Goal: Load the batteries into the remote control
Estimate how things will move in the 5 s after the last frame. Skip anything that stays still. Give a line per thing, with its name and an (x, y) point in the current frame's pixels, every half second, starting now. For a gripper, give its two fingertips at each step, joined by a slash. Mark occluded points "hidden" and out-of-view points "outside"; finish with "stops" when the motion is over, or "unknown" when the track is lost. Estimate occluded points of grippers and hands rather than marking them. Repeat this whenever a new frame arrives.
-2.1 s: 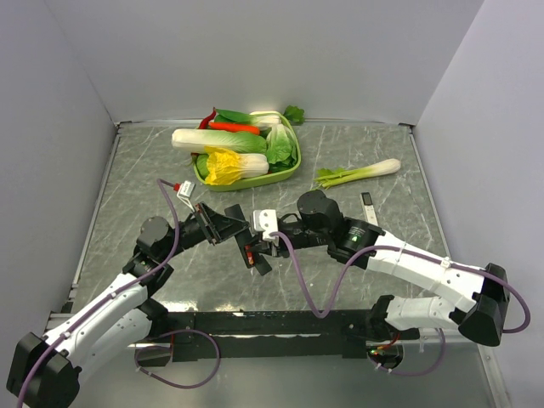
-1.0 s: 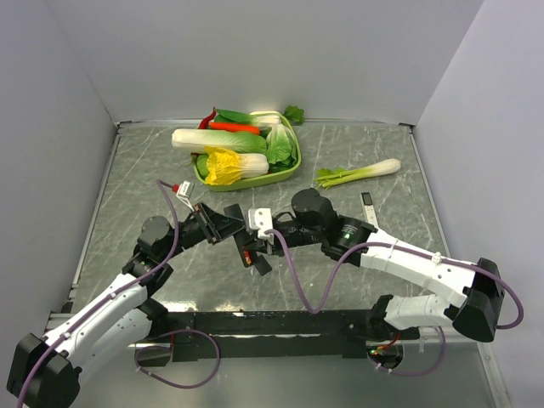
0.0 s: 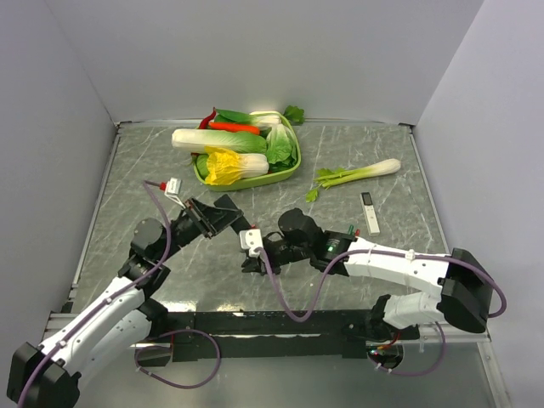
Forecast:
black remote control: (238, 220) (237, 222) (235, 233) (235, 238) (234, 239) (236, 240) (238, 240) (239, 241) (237, 239) stops
red battery: (253, 227) hidden hidden hidden (306, 221) (306, 221) (307, 222) hidden hidden (251, 245) (250, 244)
robot's left gripper: (240, 211)/(241, 211) (239, 211)/(239, 211) (234, 224)/(236, 223) (234, 228)/(236, 227) (233, 229)/(234, 229) (236, 230)/(238, 230) (238, 231)/(240, 231) (240, 231)/(241, 231) (238, 229)/(239, 229) stops
robot's right gripper: (242, 270)/(242, 266) (244, 269)/(243, 257) (265, 249)/(278, 229) (287, 225)/(307, 221) (296, 206)/(311, 207) (300, 215)/(310, 216) (306, 216)/(307, 216) (288, 216)/(288, 216) (260, 226)/(260, 226) (247, 237)/(247, 237) (244, 240)/(244, 240)

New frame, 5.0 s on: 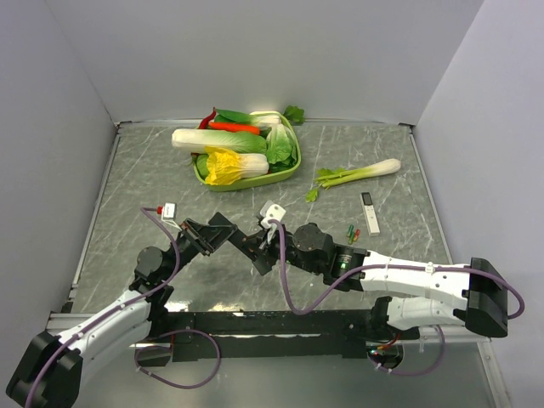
robot's right gripper: (244, 240)/(245, 240) (243, 244)/(243, 243) (244, 243)/(244, 243) (244, 245)/(244, 245) (244, 246)/(244, 246) (245, 244)/(245, 244) (245, 242)/(245, 242) (244, 244)/(244, 244) (243, 247)/(243, 247) stops

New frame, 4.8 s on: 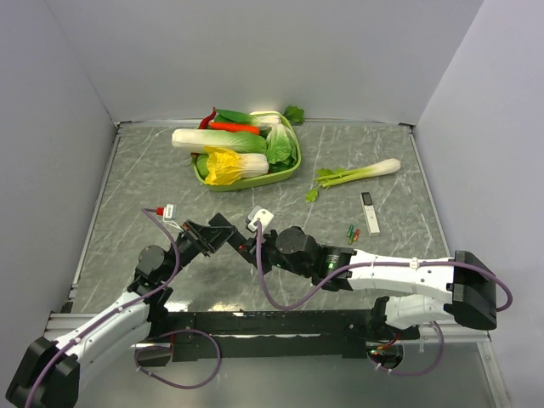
robot's right gripper: (241, 250)/(244, 246) (241, 251)/(246, 245) (242, 251)/(249, 242) (247, 253)/(259, 236) (238, 247)/(250, 230) (242, 248)/(251, 238) (241, 240)/(245, 235) (240, 241)/(243, 237) (241, 242)/(242, 241) stops

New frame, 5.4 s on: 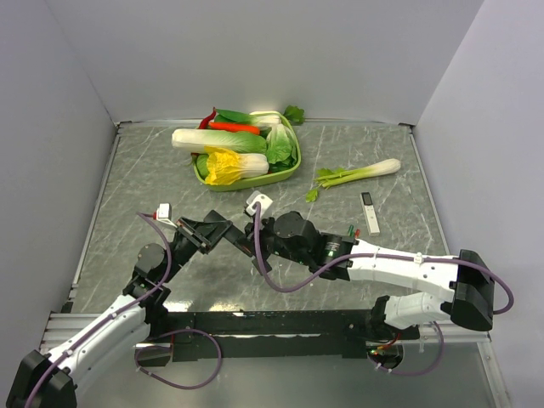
robot's right gripper: (240, 240)/(240, 240) (239, 242)/(240, 241) (244, 253)/(253, 241) (261, 246)/(278, 230) (249, 258)/(258, 245) (249, 257)/(249, 256) (249, 255)/(249, 254) (248, 256)/(249, 255) (252, 255)/(260, 244) (236, 238)/(247, 226) (230, 244)/(241, 231)

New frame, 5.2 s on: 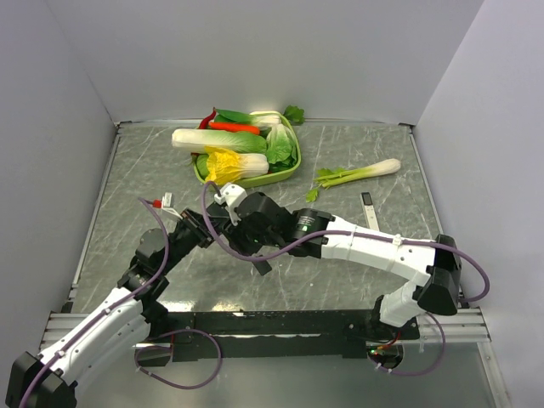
black remote control: (230, 226) (229, 227) (229, 229) (231, 235) (234, 238) (236, 241) (237, 242) (237, 242) (238, 243) (236, 243) (232, 241)
red battery: hidden hidden hidden (356, 235) (356, 235) (356, 235) (356, 235) (357, 236) (347, 224) (306, 218) (261, 231)
robot's left gripper: (231, 219)/(232, 218) (231, 220)/(232, 218) (230, 219)/(232, 218) (231, 229)/(232, 228) (236, 231)/(237, 231) (238, 234)/(239, 234) (239, 235)/(240, 235) (239, 235)/(241, 236) (240, 234)/(241, 234) (237, 233)/(237, 232) (231, 233)/(231, 232)
robot's right gripper: (231, 246)/(241, 235) (237, 241)/(240, 238) (230, 251)/(243, 234) (297, 214)/(319, 207) (343, 217)/(360, 221) (353, 223)/(361, 226) (356, 228)/(362, 230) (359, 230)/(362, 231) (359, 222)/(360, 222) (299, 207)/(301, 206) (250, 225)/(251, 224)

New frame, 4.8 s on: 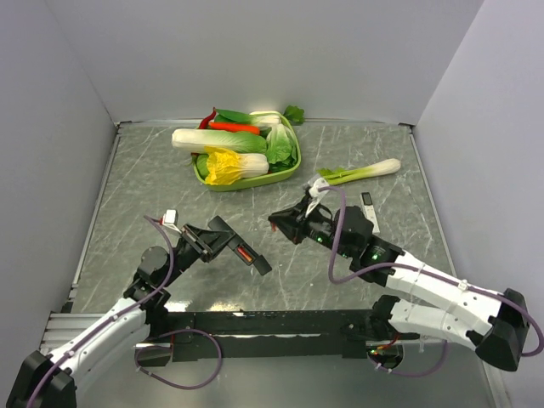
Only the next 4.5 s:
red battery: (273, 225) (245, 239) (241, 245) (242, 246) (243, 249) (244, 250) (244, 251) (245, 252) (244, 250) (242, 247)
robot's right gripper: (270, 215)/(271, 214) (236, 235)/(237, 233) (236, 243)/(237, 241) (237, 244)/(238, 243) (242, 248)/(243, 244) (244, 253)/(246, 248) (248, 256)/(249, 251) (250, 255)/(251, 253) (248, 249)/(248, 246) (243, 246)/(243, 243)

